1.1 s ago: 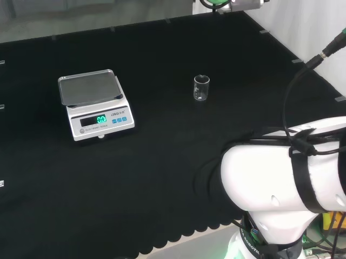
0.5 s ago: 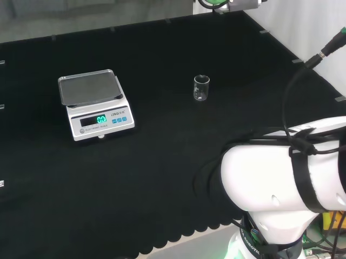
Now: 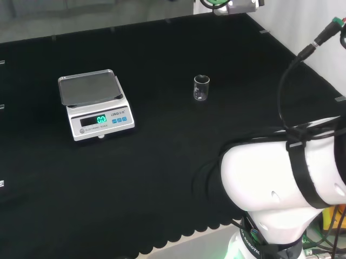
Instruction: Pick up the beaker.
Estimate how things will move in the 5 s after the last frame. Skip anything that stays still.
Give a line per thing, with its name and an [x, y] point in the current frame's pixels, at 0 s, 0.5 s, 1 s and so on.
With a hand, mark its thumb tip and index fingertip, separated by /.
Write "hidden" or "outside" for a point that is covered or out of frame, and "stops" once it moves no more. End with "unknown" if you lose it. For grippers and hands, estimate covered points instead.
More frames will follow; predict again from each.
white robot hand: outside outside [142, 32]/[185, 23] [147, 38]/[189, 29] [171, 27]/[211, 22] [168, 51]/[206, 45] [174, 58]/[210, 53] [178, 68]/[212, 65] [181, 78]/[213, 73] [183, 86]/[208, 79] [185, 91]/[203, 82]

